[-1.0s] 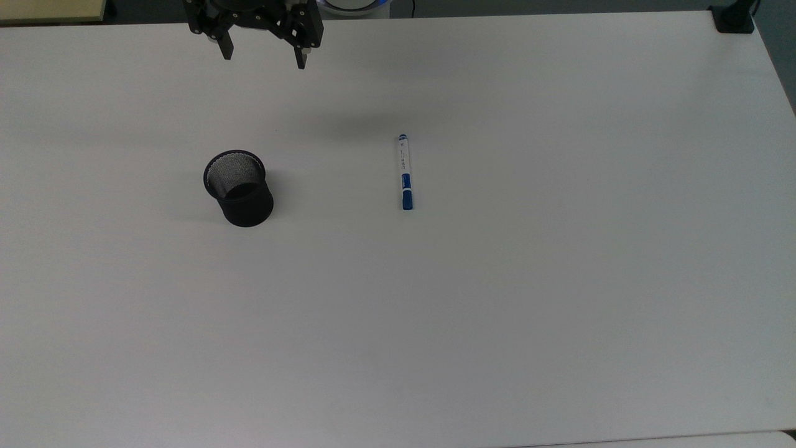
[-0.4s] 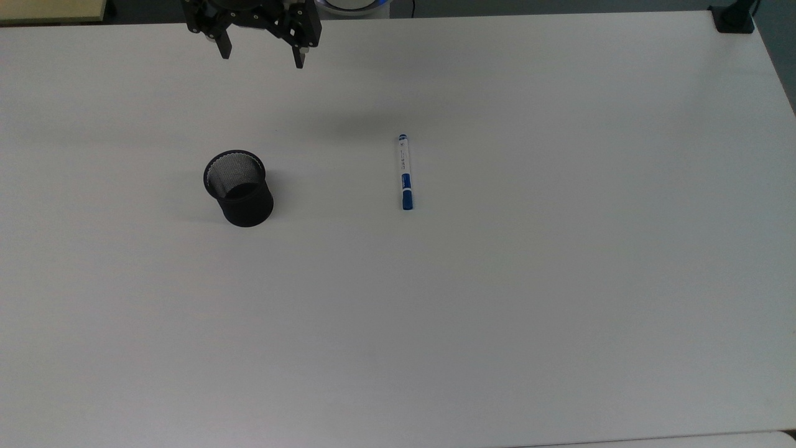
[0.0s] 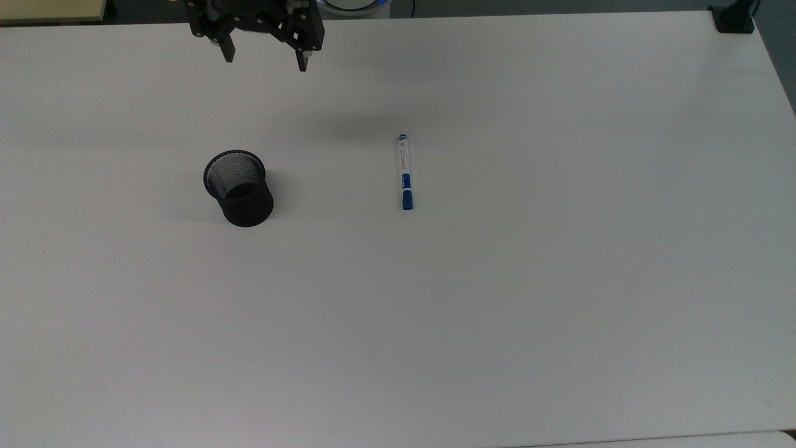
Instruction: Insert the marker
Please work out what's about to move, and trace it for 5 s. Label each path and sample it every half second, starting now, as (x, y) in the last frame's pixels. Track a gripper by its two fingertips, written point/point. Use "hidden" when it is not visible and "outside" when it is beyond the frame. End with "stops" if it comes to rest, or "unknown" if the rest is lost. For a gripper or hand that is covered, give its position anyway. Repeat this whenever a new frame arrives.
blue and white marker: (405, 172) (405, 172) (405, 172) (405, 172) (405, 172) (405, 174) (381, 130) (358, 82) (272, 99) (201, 131) (182, 165)
gripper: (234, 58)/(304, 68) (299, 101)/(364, 106) (356, 158)/(412, 163) (381, 180)/(417, 182) (396, 194)/(411, 194) (399, 196)/(408, 196) (374, 148)/(385, 148) (354, 100)/(366, 101) (267, 110)/(279, 111) (170, 147)/(183, 150) (159, 180)/(172, 183)

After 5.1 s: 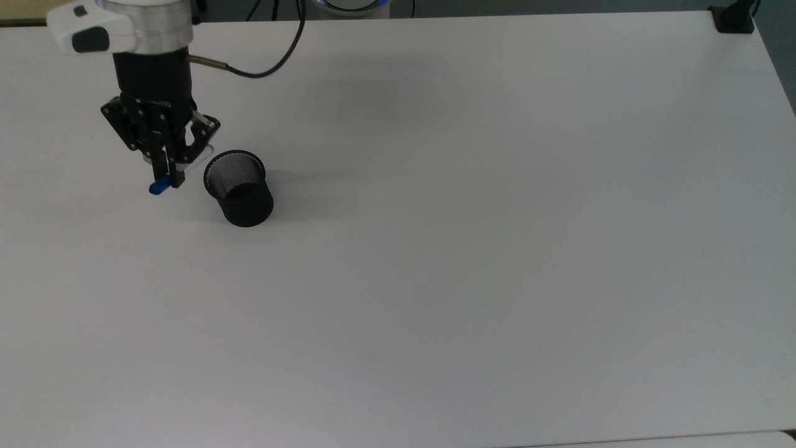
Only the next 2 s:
blue and white marker: (182, 171) (221, 186) (230, 193) (232, 192) (238, 192)
gripper: (162, 186)/(175, 189) (200, 209)/(212, 212) (208, 217)/(219, 219) (200, 209)/(220, 214) (182, 167)/(244, 181)

